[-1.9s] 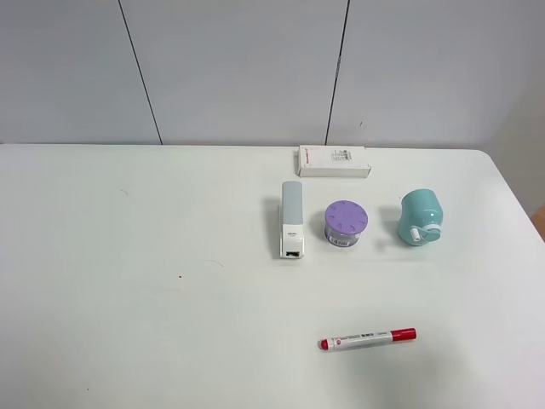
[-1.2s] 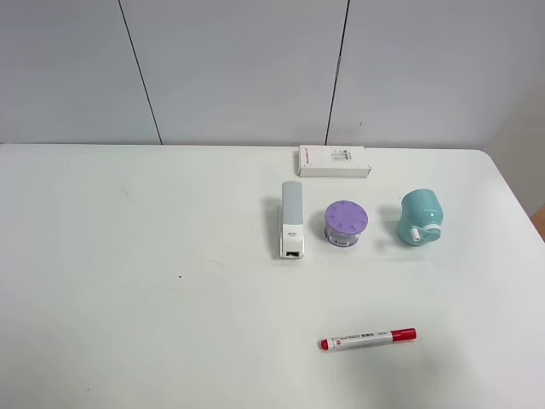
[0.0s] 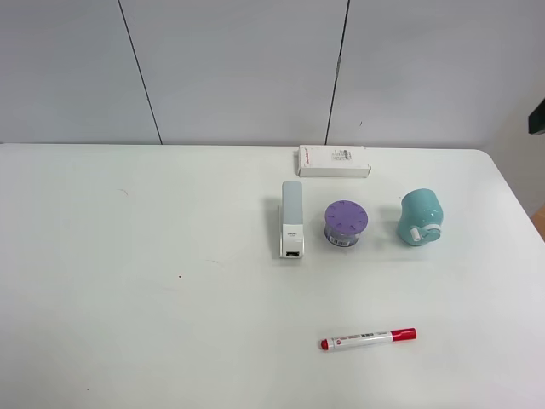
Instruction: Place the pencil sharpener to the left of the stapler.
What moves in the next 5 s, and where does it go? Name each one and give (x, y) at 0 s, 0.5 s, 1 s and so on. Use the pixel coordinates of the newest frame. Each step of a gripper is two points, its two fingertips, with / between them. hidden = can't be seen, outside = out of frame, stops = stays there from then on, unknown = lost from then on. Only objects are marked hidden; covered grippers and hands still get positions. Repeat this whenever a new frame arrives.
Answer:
teal pencil sharpener: (421, 217) (421, 217) (421, 217) (421, 217) (421, 217) (421, 217) (423, 218) (454, 200) (368, 134) (251, 159) (244, 196)
black robot gripper: (531, 133)/(543, 140) (465, 174)/(542, 179) (430, 189)/(497, 192) (416, 199)/(479, 202) (403, 210)/(462, 212) (399, 217)/(452, 219) (404, 220)/(445, 220) (431, 203)/(478, 201) (345, 139)/(393, 132) (228, 165)/(270, 155) (223, 202)/(262, 192)

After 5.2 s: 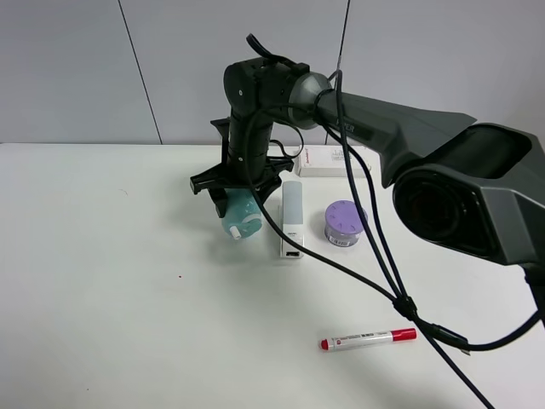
teal pencil sharpener: (241, 210) (244, 219) (244, 223) (241, 225) stops
black robot gripper: (221, 217)/(258, 207) (225, 226)/(261, 216) (223, 230)/(261, 220) (220, 232)/(262, 220) (205, 220)/(258, 206) (190, 167)/(249, 155) (226, 101)/(286, 92) (314, 63)/(377, 54) (388, 82)/(458, 71) outside outside

